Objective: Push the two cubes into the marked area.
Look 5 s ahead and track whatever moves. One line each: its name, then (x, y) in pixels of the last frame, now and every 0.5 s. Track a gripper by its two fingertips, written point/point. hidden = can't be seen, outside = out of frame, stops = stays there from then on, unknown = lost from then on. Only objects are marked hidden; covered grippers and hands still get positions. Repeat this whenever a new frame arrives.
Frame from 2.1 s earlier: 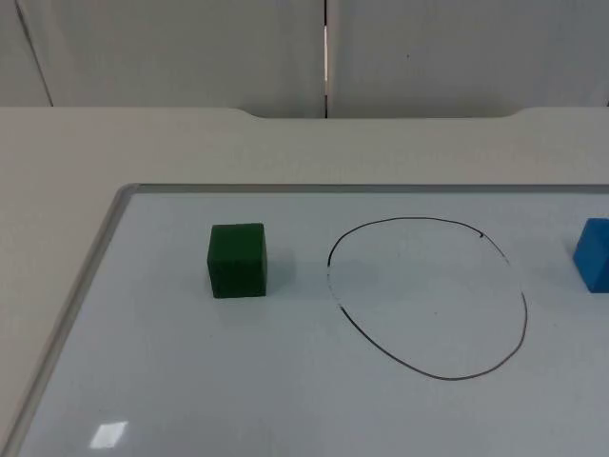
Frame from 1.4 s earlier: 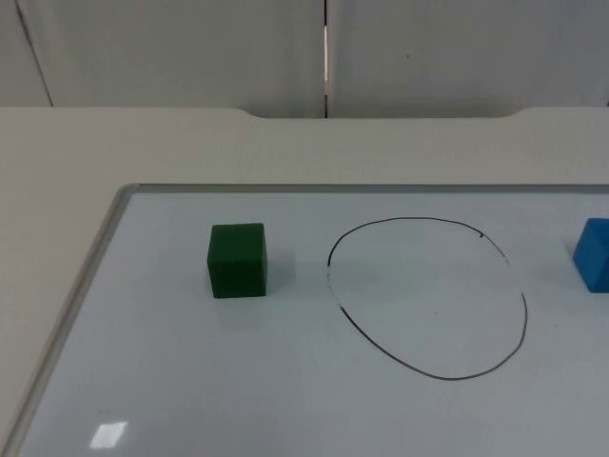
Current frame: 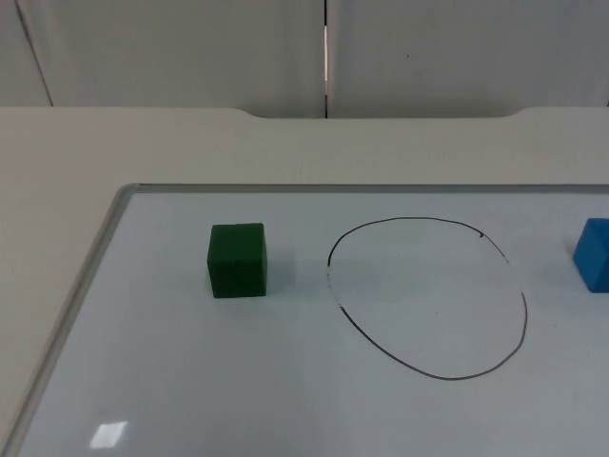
green cube: (238, 260) (238, 260) (238, 260) (238, 260) (238, 260) (238, 260) (238, 260) (238, 260) (239, 260) (243, 260) (252, 262)
left gripper: outside outside (12, 172)/(0, 109) (58, 167)/(19, 108) (109, 200)/(104, 155) (154, 217)/(179, 178) (172, 229)/(204, 188) (184, 253)/(219, 213) (205, 265)/(242, 225) (220, 267)/(258, 228) (228, 268)/(267, 227)

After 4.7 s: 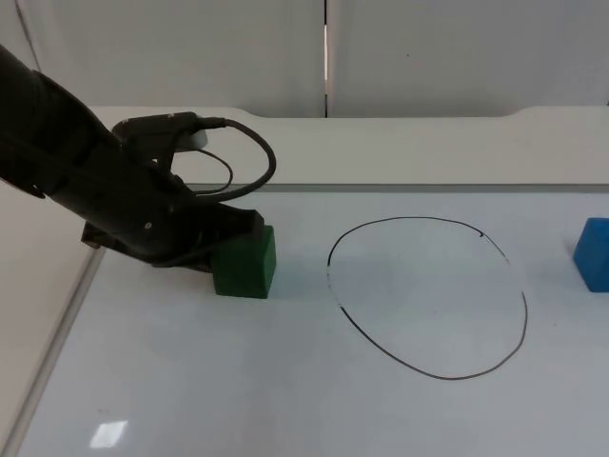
green cube: (245, 261) (257, 263) (269, 265) (287, 267) (308, 270) (320, 272) (332, 273) (351, 273) (369, 273) (373, 274) (382, 275)
left gripper: (223, 267)/(261, 228) (232, 269)/(271, 227) (241, 272)/(281, 227) (257, 276)/(298, 230) (278, 281)/(319, 237) (289, 283)/(329, 237) (301, 282)/(341, 238) (320, 278)/(362, 235) (338, 275)/(383, 235) (342, 274)/(390, 237) (324, 254)/(370, 218)

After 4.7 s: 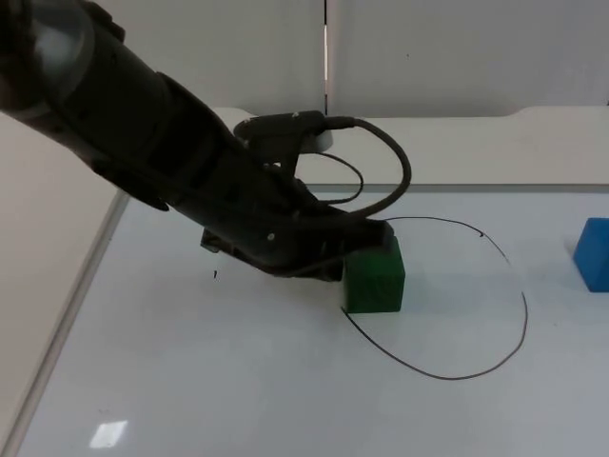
green cube: (374, 274) (387, 275) (400, 276) stops
left gripper: (343, 273)/(391, 237) (312, 242)/(355, 205) (282, 210)/(320, 173) outside outside outside outside outside outside outside outside

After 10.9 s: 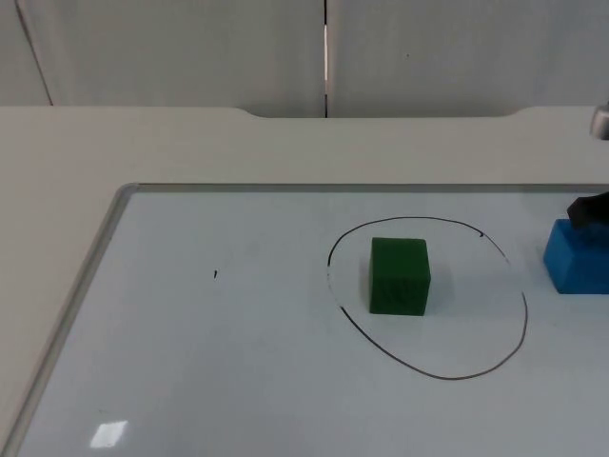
blue cube: (583, 256) (569, 258) (555, 259) (529, 262) (519, 264) (494, 267) (483, 268) stops
right gripper: (607, 263)/(571, 215) (598, 265)/(557, 218) (587, 267)/(542, 220) (563, 270)/(516, 224) (552, 269)/(505, 222) (527, 270)/(481, 221) (517, 272)/(471, 227) (540, 208)/(504, 165) (586, 99)/(566, 57) outside outside

